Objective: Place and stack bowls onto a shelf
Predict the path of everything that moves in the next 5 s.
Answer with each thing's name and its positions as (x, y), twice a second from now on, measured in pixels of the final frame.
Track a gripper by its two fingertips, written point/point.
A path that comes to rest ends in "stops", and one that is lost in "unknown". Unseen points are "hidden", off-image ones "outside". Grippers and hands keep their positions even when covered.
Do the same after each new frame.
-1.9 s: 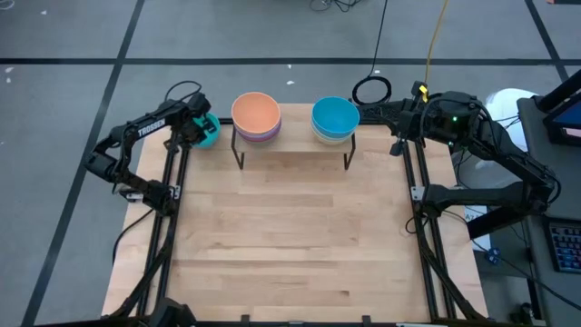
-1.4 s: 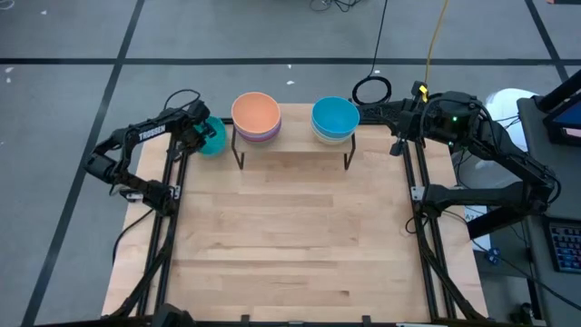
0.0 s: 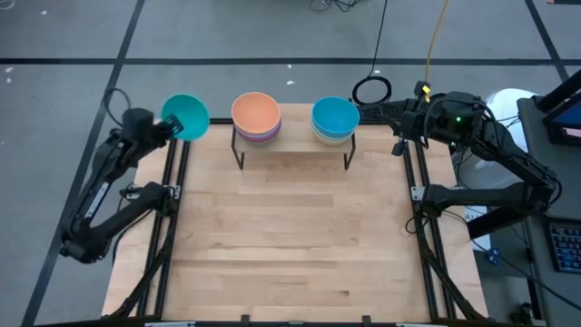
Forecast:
teal bowl: (185, 117) (160, 94) (163, 73) (205, 57) (259, 65) (299, 81) (322, 83) (336, 78) (338, 76) stops
robot's left gripper: (172, 128)/(172, 128) (145, 102)/(145, 102) (145, 74)/(145, 74) (185, 46)/(185, 46) (245, 51)/(246, 52) (279, 66)/(279, 67) (306, 67)/(307, 68) (313, 63)/(314, 63) (313, 59)/(314, 60) (316, 63)/(316, 63) (320, 72)/(321, 72)
robot's right gripper: (377, 112)/(380, 105) (377, 112)/(380, 105) (381, 106)/(384, 99) (383, 103)/(387, 95) (383, 103)/(387, 95) (383, 103)/(388, 96) (373, 102)/(376, 95) (365, 95)/(369, 88) (360, 88)/(365, 82) (361, 81)/(366, 75) (364, 77)/(370, 72)

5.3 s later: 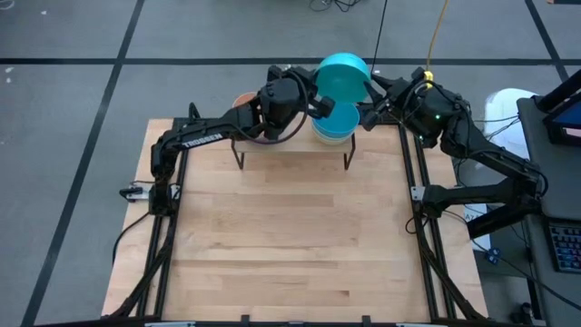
teal bowl: (343, 78) (346, 78) (351, 80) (351, 84) (351, 90) (352, 95) (355, 96) (344, 101) (340, 104) (339, 111) (337, 113)
robot's left gripper: (321, 75)/(321, 76) (321, 77)/(322, 78) (326, 79)/(335, 86) (330, 76)/(339, 88) (328, 75)/(338, 88) (284, 50)/(296, 62) (253, 39)/(268, 50) (254, 49)/(267, 60) stops
robot's right gripper: (365, 77)/(370, 72) (369, 73)/(370, 72) (370, 72)/(370, 72) (370, 73)/(370, 73) (370, 74)/(370, 73) (376, 76)/(376, 76) (370, 75)/(370, 75) (355, 80)/(355, 80) (351, 84)/(351, 84) (346, 92)/(346, 92) (345, 93)/(346, 92)

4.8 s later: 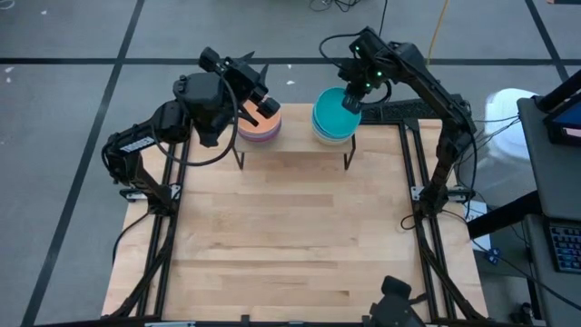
robot's left gripper: (254, 51)/(268, 62) (254, 51)/(268, 62) (254, 50)/(267, 61) (252, 47)/(265, 59) (246, 48)/(259, 59) (245, 47)/(258, 57) (240, 65)/(251, 74) (224, 91)/(235, 99) (227, 99)/(236, 108) (225, 105)/(225, 105) (210, 123)/(210, 123)
robot's right gripper: (345, 93)/(345, 93) (343, 97)/(345, 91) (343, 96)/(344, 88) (341, 83)/(341, 82) (331, 88)/(331, 88) (327, 93)/(327, 93) (349, 81)/(349, 81) (367, 108)/(367, 108) (368, 120)/(368, 120) (377, 118)/(377, 118) (374, 122)/(374, 122)

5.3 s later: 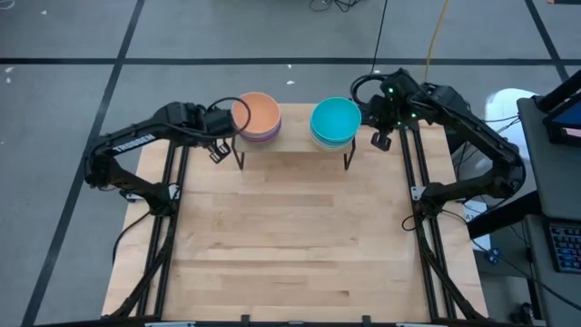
robot's left gripper: (209, 132)/(209, 132) (216, 134)/(216, 134) (221, 134)/(221, 134) (233, 132)/(233, 132) (232, 134)/(232, 134) (217, 128)/(217, 128) (192, 124)/(192, 124) (164, 128)/(164, 128) (131, 133)/(131, 133) (107, 141)/(107, 141) (104, 159)/(104, 159)
robot's right gripper: (368, 124)/(368, 124) (363, 127)/(363, 127) (355, 127)/(355, 127) (352, 123)/(352, 123) (353, 124)/(353, 124) (367, 119)/(367, 119) (400, 116)/(400, 116) (424, 123)/(424, 123) (444, 131)/(444, 131) (453, 141)/(453, 141) (429, 149)/(429, 149)

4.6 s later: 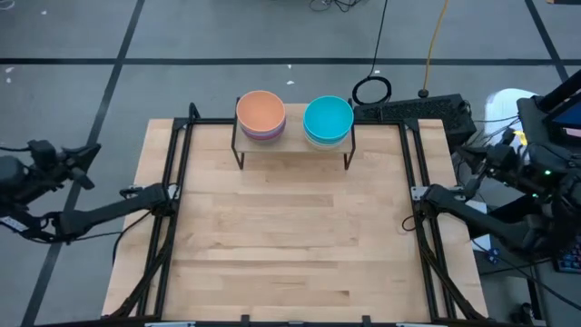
robot's left gripper: (104, 143)/(104, 143) (107, 160)/(107, 160) (130, 157)/(130, 157) (164, 153)/(164, 153) (181, 142)/(182, 142) (202, 142)/(202, 143) (216, 152)/(216, 153) stops
robot's right gripper: (451, 143)/(451, 143) (426, 147)/(426, 147) (398, 149)/(398, 149) (381, 156)/(381, 156) (376, 154)/(376, 154) (371, 158)/(371, 158) (371, 159)/(371, 159) (368, 161)/(368, 161) (370, 156)/(370, 156) (369, 157)/(369, 157) (367, 162)/(367, 162)

